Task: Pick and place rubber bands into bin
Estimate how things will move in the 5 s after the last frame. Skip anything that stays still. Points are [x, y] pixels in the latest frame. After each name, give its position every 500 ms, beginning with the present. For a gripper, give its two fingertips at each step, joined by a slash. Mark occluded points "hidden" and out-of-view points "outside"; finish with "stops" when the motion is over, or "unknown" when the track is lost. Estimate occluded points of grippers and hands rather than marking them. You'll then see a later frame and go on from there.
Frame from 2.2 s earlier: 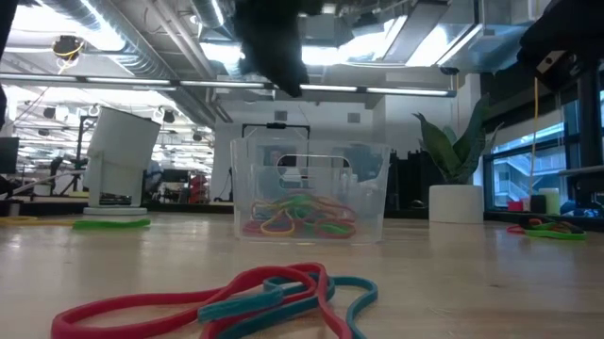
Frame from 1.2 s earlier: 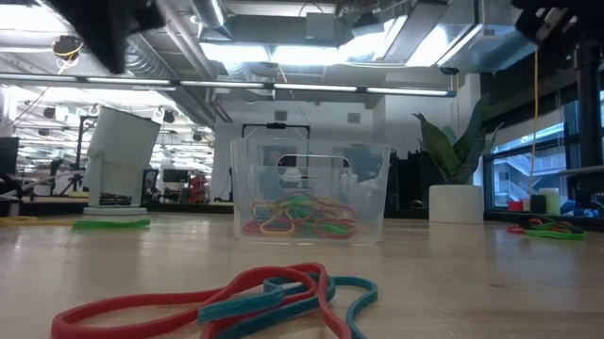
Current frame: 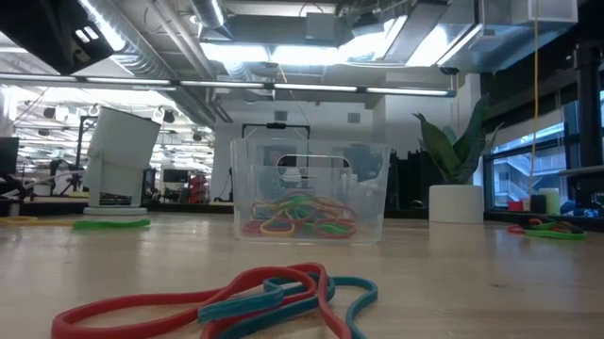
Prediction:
robot's left gripper: [62, 65]/[61, 65] [81, 47]/[81, 47] [84, 50]/[83, 50] [82, 52]/[82, 51] [81, 51]/[80, 51] [83, 51]/[83, 50] [87, 51]/[87, 51] [89, 52]/[88, 51] [89, 52]/[88, 51] [89, 52]/[88, 51] [94, 54]/[93, 53]
robot's right gripper: outside outside outside [506, 32]/[506, 32] outside outside outside outside outside outside outside

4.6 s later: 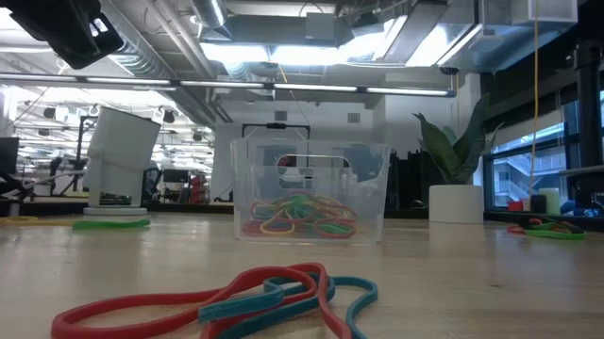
wide black rubber band: hidden hidden hidden hidden hidden hidden [315, 94] [309, 140] [304, 186] [300, 214] [300, 214]
robot's left gripper: [89, 52]/[88, 51] [100, 57]/[100, 56] [108, 60]/[108, 59] [107, 60]/[106, 60] [104, 59]/[104, 59] [104, 60]/[104, 60] [97, 61]/[96, 60] [89, 59]/[88, 59] [91, 59]/[90, 59] [93, 55]/[93, 54] [106, 35]/[106, 35]
robot's right gripper: outside [387, 217]/outside outside outside outside [467, 12]/[467, 12] [318, 131]/[318, 131] [323, 178]/[332, 180] [311, 140]/[326, 144] [337, 66]/[341, 70] [439, 44]/[439, 46]

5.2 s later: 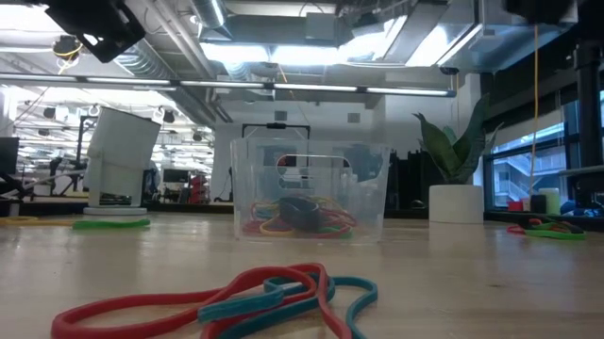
green rubber band: [111, 224] [111, 224] [111, 224] [111, 224] [113, 220] [135, 181] [204, 105] [262, 129] [320, 153] [318, 218] [318, 218]
robot's left gripper: [124, 37]/[124, 37] [161, 45]/[161, 45] [177, 111]/[178, 108] [161, 170]/[166, 169] [113, 236]/[116, 242] [126, 179]/[126, 179] [234, 67]/[234, 67] [303, 89]/[303, 89] [323, 139]/[323, 139] [307, 136]/[308, 134] [246, 77]/[245, 76]
robot's right gripper: [527, 33]/[526, 35] outside outside outside outside/[602, 108] outside/[599, 109] [601, 104]/[596, 109] [576, 100]/[573, 105] [549, 105]/[547, 109] [526, 94]/[525, 99] [398, 48]/[398, 51]

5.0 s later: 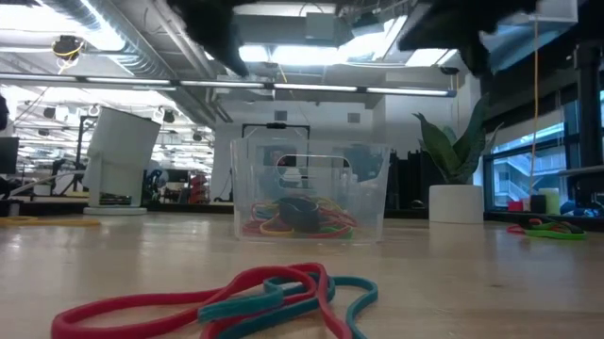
red rubber band: [526, 227] [526, 227] [526, 227] [526, 227] [524, 229] [512, 226] [473, 159] [390, 77] [307, 139] [312, 202] [316, 211]
robot's left gripper: [246, 77]/[245, 76] [193, 98]/[193, 97] [182, 103]/[182, 103] [181, 101]/[181, 101] [184, 99]/[184, 98] [195, 80]/[195, 80] [165, 101]/[165, 100] [138, 97]/[138, 97] [134, 71]/[134, 70] [133, 68]/[132, 68] [122, 81]/[122, 81]
robot's right gripper: [398, 48]/[398, 51] [457, 92]/[458, 92] [514, 168]/[527, 169] [517, 219]/[537, 220] [511, 232]/[526, 233] [497, 222]/[497, 222] [473, 123]/[473, 123] [374, 43]/[374, 43] [303, 116]/[303, 116] [296, 165]/[310, 167] [314, 92]/[329, 98]

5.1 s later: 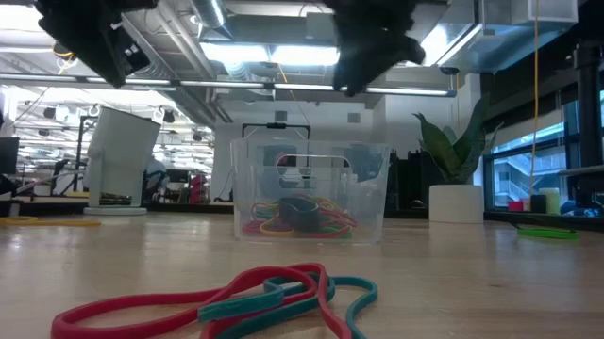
red rubber band: [208, 305] [208, 305] [208, 305] [208, 305] [208, 305] [217, 274] [241, 197] [279, 129] [340, 73] [312, 135] [288, 191]
robot's left gripper: [119, 85]/[119, 85] [194, 26]/[194, 25] [264, 69]/[264, 68] [247, 128]/[248, 128] [242, 150]/[247, 128] outside [135, 193]/[134, 193] outside [323, 19]/[323, 18] [307, 123]/[306, 123] [310, 136]/[306, 136]
robot's right gripper: [335, 94]/[346, 99] [475, 90]/[475, 100] [526, 129]/[522, 137] [525, 128]/[522, 136] [524, 126]/[520, 135] [520, 127]/[517, 136] [519, 126]/[516, 135] [517, 126]/[514, 135] [504, 111]/[502, 122] [483, 103]/[485, 114] [472, 97]/[475, 109]

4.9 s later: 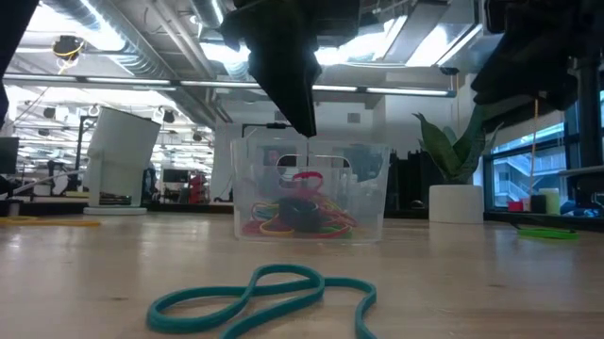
robot's left gripper: [309, 137]/[306, 136] [305, 107]/[300, 105] [251, 87]/[251, 87] [154, 142]/[154, 142] [120, 151]/[119, 151] [100, 165]/[100, 165] [91, 170]/[90, 170] [94, 170]/[94, 170] [101, 170]/[101, 170] [107, 167]/[107, 167] [113, 164]/[113, 164]
robot's right gripper: [472, 97]/[474, 108] [472, 97]/[474, 108] [411, 56]/[414, 68] [328, 108]/[341, 115] [311, 178]/[337, 181] [331, 218]/[363, 221] [336, 223]/[360, 223] [332, 222]/[343, 220] [333, 223]/[334, 223] [329, 191]/[329, 191] [314, 140]/[314, 140]

